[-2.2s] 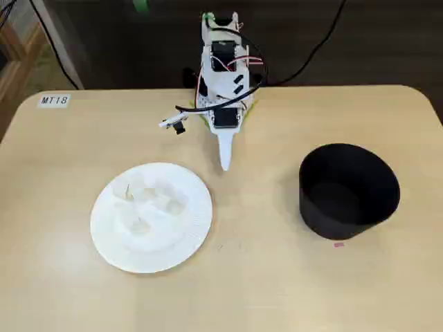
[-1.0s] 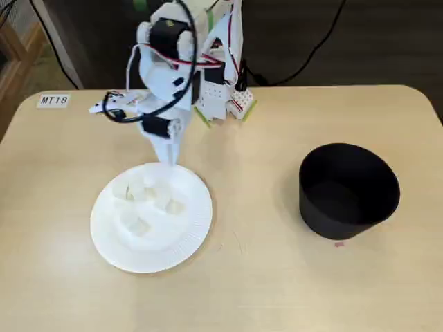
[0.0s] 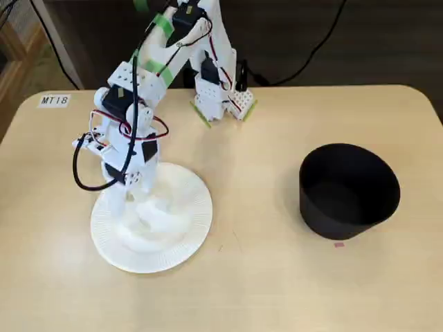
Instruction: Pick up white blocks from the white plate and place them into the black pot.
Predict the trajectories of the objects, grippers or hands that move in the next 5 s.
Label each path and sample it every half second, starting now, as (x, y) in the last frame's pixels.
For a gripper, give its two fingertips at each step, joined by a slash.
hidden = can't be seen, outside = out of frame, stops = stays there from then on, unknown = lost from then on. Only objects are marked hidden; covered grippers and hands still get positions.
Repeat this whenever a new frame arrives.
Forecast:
white block: (130, 219) (130, 219) (130, 219) (165, 208) (279, 168) (344, 152) (341, 184) (352, 217) stops
white robot gripper: (117, 215)/(147, 193) (117, 231)/(142, 210) (125, 227)/(136, 215) (161, 216)/(169, 203) (284, 175)/(278, 164) (357, 161)/(342, 150) (352, 194)/(338, 183) (326, 178)/(323, 174) (203, 142)/(204, 138) (168, 156)/(170, 151) (152, 203)/(165, 180)

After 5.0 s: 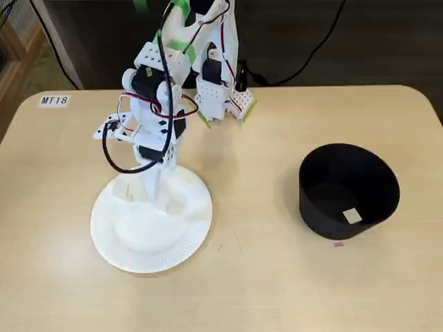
white block: (163, 201) (163, 201) (159, 204) (176, 214) (306, 192) (319, 206) (327, 211) (327, 206) stops
white robot gripper: (152, 203)/(165, 180) (155, 208)/(165, 189) (153, 215)/(162, 200) (172, 224)/(179, 209) (317, 195)/(305, 182) (347, 189)/(326, 178) (328, 182)/(312, 175) (250, 184)/(248, 176) (198, 193)/(199, 179) (147, 203)/(149, 183) (136, 211)/(139, 186)

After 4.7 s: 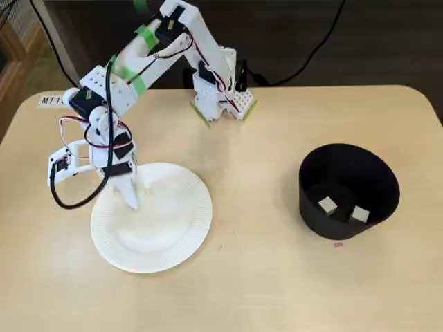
white block: (327, 206) (327, 206) (327, 206) (327, 206) (327, 206) (327, 206) (327, 206) (320, 206) (315, 206) stops
white block: (137, 190) (137, 190) (138, 191) (131, 198) (243, 183) (301, 171) (359, 158) (344, 176) (336, 187) stops
white robot gripper: (136, 208)/(139, 185) (138, 210)/(140, 186) (144, 200)/(143, 187) (129, 207)/(134, 192) (251, 194)/(244, 178) (313, 180)/(299, 165) (374, 165)/(355, 151) (291, 170)/(283, 162) (213, 179)/(214, 169) (142, 194)/(150, 172) (119, 206)/(127, 179)

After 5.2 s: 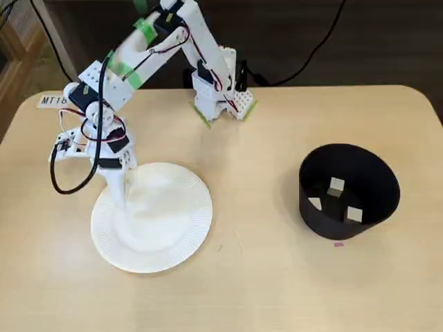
white block: (353, 216) (353, 216) (353, 216) (353, 216) (353, 216) (352, 213) (351, 209) stops
white block: (121, 190) (121, 190) (122, 192) (204, 188) (306, 184) (332, 196) (339, 212) (341, 221) (334, 219) stops
white robot gripper: (123, 209)/(129, 183) (119, 207)/(127, 185) (120, 203)/(127, 188) (206, 198)/(205, 185) (313, 192)/(303, 180) (350, 188)/(329, 179) (370, 185)/(338, 179) (335, 161)/(307, 157) (217, 106)/(218, 102) (219, 128)/(219, 124) (220, 149)/(221, 145)

